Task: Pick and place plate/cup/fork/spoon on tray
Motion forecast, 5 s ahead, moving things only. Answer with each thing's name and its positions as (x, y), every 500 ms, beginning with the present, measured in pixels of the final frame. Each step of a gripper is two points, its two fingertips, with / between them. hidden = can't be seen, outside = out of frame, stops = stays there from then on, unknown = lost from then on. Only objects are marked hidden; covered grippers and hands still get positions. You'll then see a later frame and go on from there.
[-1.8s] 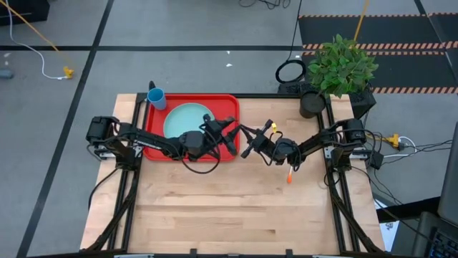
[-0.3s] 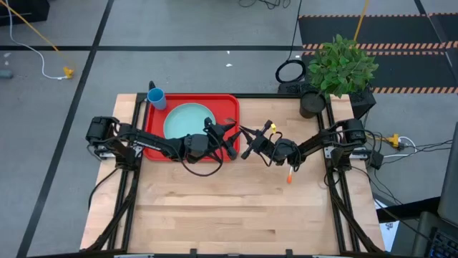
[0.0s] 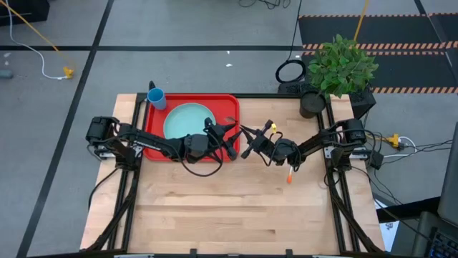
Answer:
fork with orange handle: (237, 125) (236, 127) (236, 125) (236, 124) (236, 123) (231, 121) (222, 118) (220, 117) (221, 122) (222, 126) (222, 129)
robot's left gripper: (236, 124)/(242, 131) (236, 122)/(241, 129) (237, 124)/(239, 126) (238, 124)/(239, 125) (240, 125)/(240, 125) (233, 120)/(233, 120) (223, 118)/(223, 118) (220, 113)/(220, 113) (227, 115)/(227, 115) (224, 122)/(224, 122) (221, 128)/(222, 128)
robot's right gripper: (241, 126)/(241, 126) (240, 127)/(240, 127) (240, 127)/(240, 127) (240, 126)/(241, 126) (238, 130)/(242, 125) (242, 136)/(249, 129) (249, 156)/(255, 147) (252, 164)/(257, 155) (252, 166)/(257, 156) (251, 180)/(254, 169) (253, 186)/(255, 175)

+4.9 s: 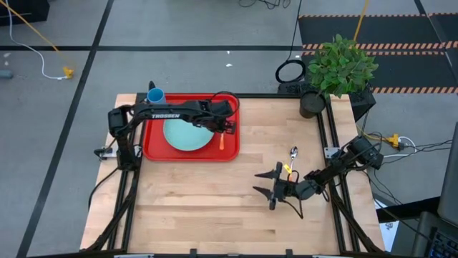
robot's left gripper: (222, 128)/(222, 128) (219, 126)/(220, 126) (219, 124)/(220, 125) (223, 123)/(225, 124) (228, 128)/(231, 129) (226, 127)/(229, 128) (226, 123)/(228, 125) (223, 122)/(226, 124) (222, 121)/(224, 123) (233, 125)/(235, 127) (242, 141)/(245, 143)
robot's right gripper: (253, 186)/(255, 175) (253, 186)/(255, 175) (253, 186)/(255, 175) (253, 186)/(255, 175) (253, 185)/(255, 174) (252, 180)/(256, 170) (251, 175)/(255, 165) (251, 176)/(255, 165) (251, 176)/(255, 166) (255, 182)/(258, 171) (275, 194)/(277, 185)

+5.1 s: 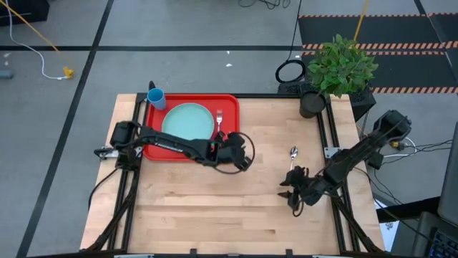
spoon with orange handle: (292, 165) (292, 165) (292, 165) (292, 165) (292, 165) hidden (291, 163) (287, 163) (277, 158) (267, 151) (254, 139)
robot's left gripper: (242, 144)/(245, 146) (244, 159)/(247, 161) (244, 155)/(246, 157) (244, 150)/(246, 153) (244, 151)/(246, 154) (244, 151)/(246, 154) (244, 151)/(246, 154) (246, 151)/(248, 154) (247, 152)/(249, 155) (243, 146)/(245, 149) (227, 143)/(230, 146)
robot's right gripper: (277, 194)/(279, 185) (288, 173)/(295, 165) (292, 163)/(299, 158) (286, 160)/(293, 156) (285, 163)/(292, 159) (284, 165)/(288, 162) (285, 164)/(288, 162) (286, 160)/(287, 160) (276, 161)/(276, 161) (264, 149)/(264, 149) (253, 138)/(253, 138)

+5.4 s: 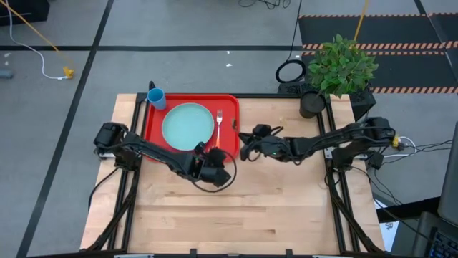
spoon with orange handle: (240, 135) (233, 130) (228, 126) stops
robot's left gripper: (222, 155)/(224, 158) (215, 169)/(217, 172) (210, 162)/(212, 165) (211, 150)/(212, 153) (207, 147)/(208, 150) (207, 145)/(208, 149) (207, 143)/(208, 146) stops
robot's right gripper: (239, 133)/(239, 133) (226, 128)/(226, 128) (227, 125)/(227, 125) (228, 121)/(228, 121) (231, 123)/(231, 123) stops

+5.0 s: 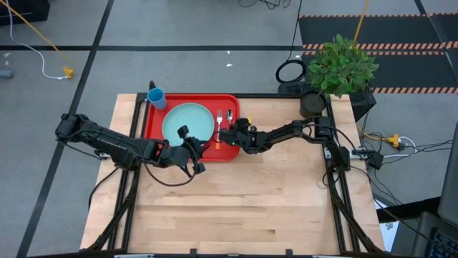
robot's right gripper: (230, 124)/(231, 124) (230, 124)/(230, 124) (226, 124)/(231, 124) (222, 141)/(223, 137) (225, 139)/(225, 139) (229, 139)/(229, 139) stops

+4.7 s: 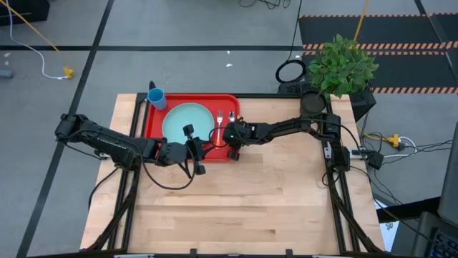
robot's left gripper: (214, 142)/(215, 146) (214, 142)/(215, 146) (214, 142)/(215, 146) (202, 139)/(203, 142) (202, 140)/(203, 144) (203, 140)/(204, 144) (203, 141)/(204, 145) (203, 141)/(204, 145) (201, 142)/(202, 145) (192, 141)/(193, 145) (188, 143)/(189, 146)
robot's right gripper: (228, 141)/(228, 141) (228, 141)/(228, 141) (226, 140)/(226, 140) (229, 148)/(229, 148) (254, 156)/(254, 156) (269, 158)/(269, 158) (275, 157)/(275, 157) (281, 157)/(281, 157) (285, 156)/(285, 156) (286, 152)/(286, 152) (286, 151)/(286, 151)

